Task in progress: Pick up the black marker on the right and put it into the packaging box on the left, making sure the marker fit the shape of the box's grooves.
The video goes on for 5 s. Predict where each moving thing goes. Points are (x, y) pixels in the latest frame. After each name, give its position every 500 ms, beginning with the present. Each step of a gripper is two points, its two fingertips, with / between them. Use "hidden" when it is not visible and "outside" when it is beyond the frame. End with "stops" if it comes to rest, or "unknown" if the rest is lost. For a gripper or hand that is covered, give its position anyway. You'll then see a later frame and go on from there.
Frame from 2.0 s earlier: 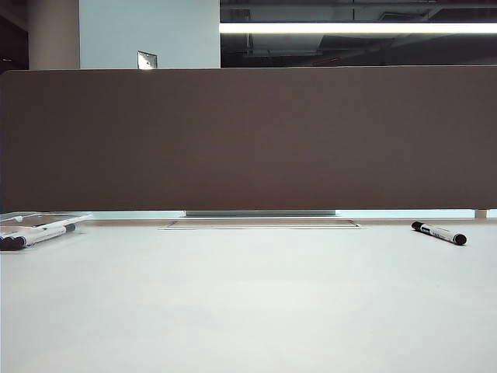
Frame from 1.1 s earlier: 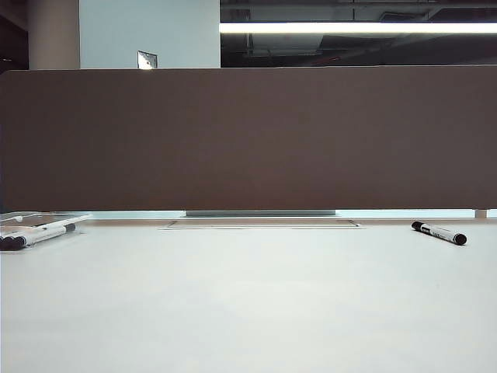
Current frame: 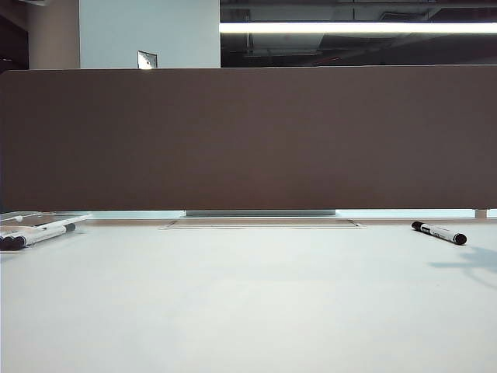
robot's left gripper: outside (99, 35)/(100, 35) (98, 36)/(100, 36) (101, 25)/(103, 24) stops
robot's right gripper: outside (478, 59)/(480, 59) (449, 102)/(450, 102) (413, 149)/(446, 149) (408, 178)/(446, 179) (407, 198)/(444, 199) (409, 226)/(446, 226) (412, 234)/(444, 233) (419, 234)/(440, 234) (428, 235)/(436, 235) (430, 233)/(436, 233)

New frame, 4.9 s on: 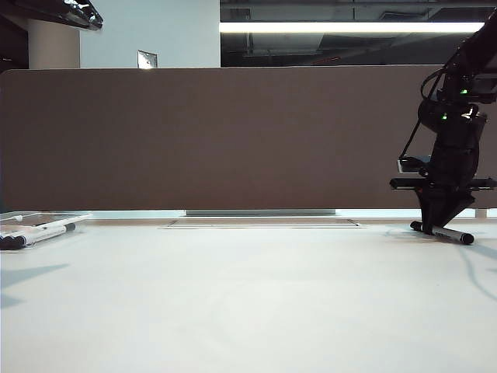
black-capped white marker: (442, 233) (426, 206) (375, 190) (342, 177) (325, 159) (322, 153) (307, 153) (275, 132) (258, 129) (258, 148) (253, 149)
robot's left gripper: (101, 25)/(103, 24) (100, 30)/(102, 29) (106, 53)/(108, 52) (109, 64)/(111, 64) (110, 61)/(112, 61) (110, 74)/(111, 74) (130, 110)/(132, 109) (194, 118)/(195, 117) (229, 134)/(231, 133) (231, 156)/(249, 147) (226, 164)/(271, 133)
robot's right gripper: (429, 234)/(435, 234) (414, 210)/(420, 211) (359, 186)/(364, 188) (318, 166)/(323, 169) (310, 151)/(315, 153) (310, 141)/(315, 144) (294, 140)/(298, 145) (263, 116)/(267, 121) (246, 111)/(249, 116) (247, 132)/(250, 137) (240, 121)/(243, 126)

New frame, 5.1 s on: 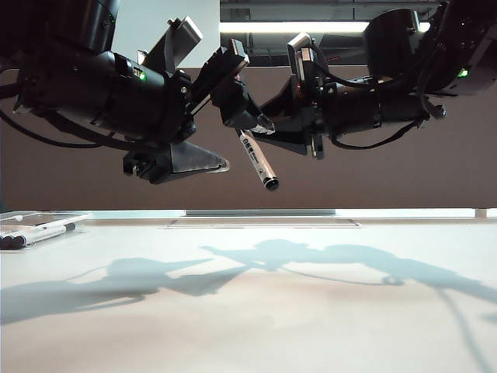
black-capped white marker: (252, 149) (239, 145) (239, 143) (240, 141) (239, 139) (236, 138) (238, 137) (230, 152) (193, 177) (129, 167) (48, 156)
robot's left gripper: (227, 161)/(271, 129) (228, 157)/(270, 125) (233, 154)/(265, 130) (241, 148)/(255, 138) (242, 144)/(255, 133) (244, 141)/(249, 137) (244, 141)/(249, 137) (235, 157)/(240, 154) (199, 190)/(204, 188) (135, 173)/(140, 172) (51, 159)/(56, 158)
robot's right gripper: (236, 124)/(239, 130) (223, 121)/(225, 127) (221, 119)/(224, 125) (221, 116)/(223, 123) (220, 114)/(222, 121) (220, 112)/(222, 119) (220, 108)/(223, 123) (228, 106)/(236, 137) (277, 145)/(278, 146) (315, 169)/(316, 169) (321, 172)/(322, 173)

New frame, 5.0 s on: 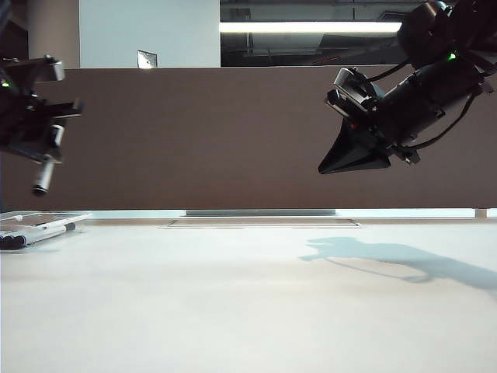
black-capped white marker: (50, 156) (31, 159) (47, 193) (53, 205) (53, 210) (53, 218) (53, 236) stops
robot's left gripper: (55, 159)/(60, 159) (36, 159)/(41, 159) (55, 197)/(60, 197) (56, 209)/(61, 209) (56, 212)/(61, 212) (50, 218)/(65, 218) (50, 216)/(65, 217) (59, 166)/(59, 166) (52, 120)/(54, 120) outside outside
robot's right gripper: (321, 172)/(323, 173) (319, 174)/(321, 175) (320, 176)/(321, 177) (320, 177)/(321, 177) (320, 177)/(321, 177) (318, 176)/(320, 176) (318, 176)/(320, 176) (325, 179)/(326, 180) (361, 108)/(363, 109) (435, 56)/(436, 56) (467, 45)/(469, 46)

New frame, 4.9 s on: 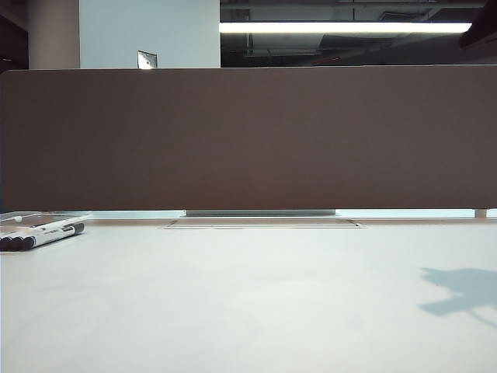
robot's right gripper: (465, 46)/(467, 46) (467, 46)/(469, 46) (467, 46)/(469, 46) (467, 46)/(468, 47) (467, 46)/(468, 47) (467, 47)/(468, 48) (466, 47)/(468, 48) outside outside outside outside

